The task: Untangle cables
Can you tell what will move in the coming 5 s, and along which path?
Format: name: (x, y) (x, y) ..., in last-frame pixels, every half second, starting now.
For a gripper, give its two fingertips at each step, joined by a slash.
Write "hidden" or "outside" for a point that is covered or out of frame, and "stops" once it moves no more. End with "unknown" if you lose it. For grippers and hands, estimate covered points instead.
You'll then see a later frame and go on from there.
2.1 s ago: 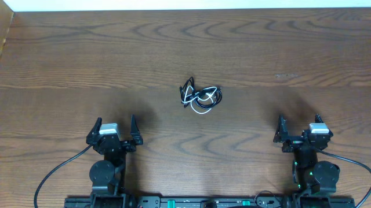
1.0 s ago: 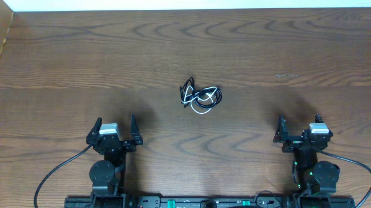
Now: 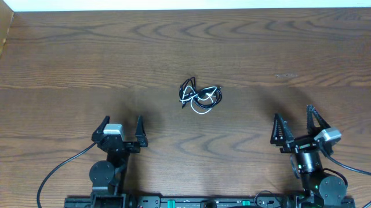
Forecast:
white cable: (198, 98) (198, 98) (198, 98) (198, 98) (198, 98) (198, 98) (198, 98) (199, 89) (205, 77) (208, 88) (208, 88)
long black cable: (201, 94) (201, 94) (201, 94) (201, 94) (201, 94) (201, 94) (200, 94) (203, 91) (210, 87) (213, 92) (213, 92)
black USB cable: (199, 94) (199, 94) (199, 94) (199, 94) (199, 94) (199, 94) (199, 94) (201, 93) (207, 89) (211, 94) (211, 94)
robot's left gripper: (112, 112)/(143, 115) (113, 103)/(149, 115) (121, 72)/(155, 86) (137, 61)/(165, 70) (150, 75)/(172, 72) (165, 82)/(185, 78) (165, 82)/(186, 78) (163, 85)/(185, 81) (163, 86)/(185, 81) (163, 86)/(185, 81) (181, 87)/(203, 86)
robot's right gripper: (279, 114)/(308, 107) (283, 117)/(311, 105) (281, 93)/(314, 82) (243, 79)/(262, 63) (208, 85)/(228, 85) (207, 92)/(220, 95) (213, 92)/(213, 92) (200, 74)/(200, 74) (234, 37)/(234, 37) (245, 47)/(256, 46) (231, 60)/(261, 63)

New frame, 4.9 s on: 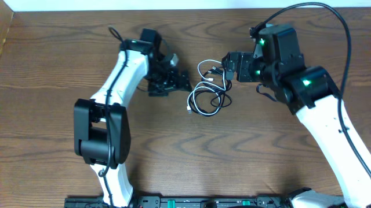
white cable: (208, 88) (208, 88) (208, 88) (208, 88) (208, 76) (197, 58) (191, 50) (196, 50) (229, 46) (217, 61) (159, 33)
long black cable: (213, 92) (213, 92) (213, 92) (213, 92) (207, 94) (205, 98) (203, 101) (203, 102) (206, 100) stops
black USB cable: (211, 94) (211, 94) (211, 94) (211, 94) (205, 96) (200, 99) (200, 102) stops
robot's left gripper: (175, 88)/(197, 86) (185, 82)/(207, 81) (197, 90)/(212, 91) (202, 90)/(203, 90) (205, 62)/(206, 62) (199, 26)/(200, 27) outside (213, 8)/(214, 8) (231, 18)/(232, 18) (222, 9)/(223, 8) outside
robot's right gripper: (226, 60)/(257, 61) (258, 63)/(288, 71) (275, 64)/(306, 75) (288, 67)/(322, 75) (289, 67)/(323, 72) (281, 66)/(314, 72) (280, 67)/(312, 72) (279, 66)/(311, 73) (279, 68)/(311, 75) stops

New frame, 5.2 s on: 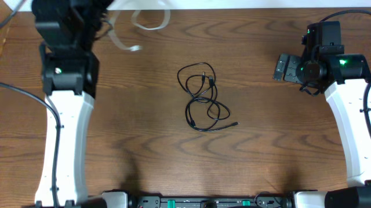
white cable: (136, 22) (78, 25) (92, 36) (81, 47) (82, 49) (85, 50) (84, 50) (85, 50) (90, 45) stops
robot's left gripper: outside outside outside (31, 14)/(33, 14) (41, 19)/(68, 15) (39, 48)/(63, 38) (67, 56)/(86, 45) (76, 48)/(79, 46) (70, 12)/(70, 11) (63, 24)/(71, 11) (62, 48)/(77, 30)

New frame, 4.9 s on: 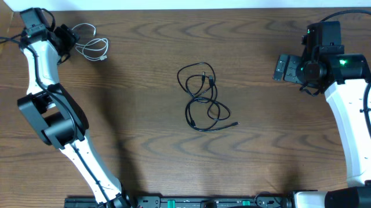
white cable: (91, 44) (91, 44) (91, 43) (92, 42) (93, 42) (88, 41) (83, 40) (82, 41) (81, 43) stops
robot's left gripper: (59, 46)/(73, 29) (83, 47)/(98, 29) (90, 55)/(101, 39) (95, 33)/(97, 30) (91, 9)/(91, 8) (67, 7)/outside (61, 33)/(85, 23) (66, 47)/(91, 36) (77, 33)/(99, 23) (146, 57)/(163, 45) (152, 79)/(178, 71)

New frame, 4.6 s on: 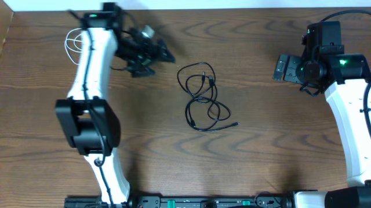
long black cable: (206, 98) (206, 98) (206, 98) (206, 98) (206, 98) (207, 98) (213, 93) (215, 65) (166, 44) (85, 58) (58, 88)
robot's left gripper: (160, 67)/(179, 57) (152, 76)/(182, 70) (185, 104)/(214, 98) (206, 113)/(229, 104) (213, 113)/(221, 109) (216, 112)/(218, 111) (218, 83)/(219, 83) (218, 25)/(219, 25) outside outside outside
robot's right gripper: (279, 70)/(311, 77) (280, 61)/(311, 68) (305, 54)/(335, 68) (319, 58)/(347, 75) stops

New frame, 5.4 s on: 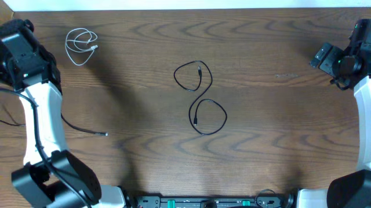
long black cable: (49, 113) (36, 107) (39, 113) (39, 114) (46, 120) (51, 122) (55, 121) (57, 120) (57, 119) (55, 115) (52, 110)
robot's left gripper: outside (4, 74)/(5, 73) (24, 81)/(26, 78) (28, 90)/(42, 69) (25, 88)/(37, 70) (35, 110)/(46, 90) (41, 123)/(46, 101) (46, 126)/(49, 104) (47, 130)/(49, 108) (39, 115)/(40, 114) (39, 103)/(39, 103)

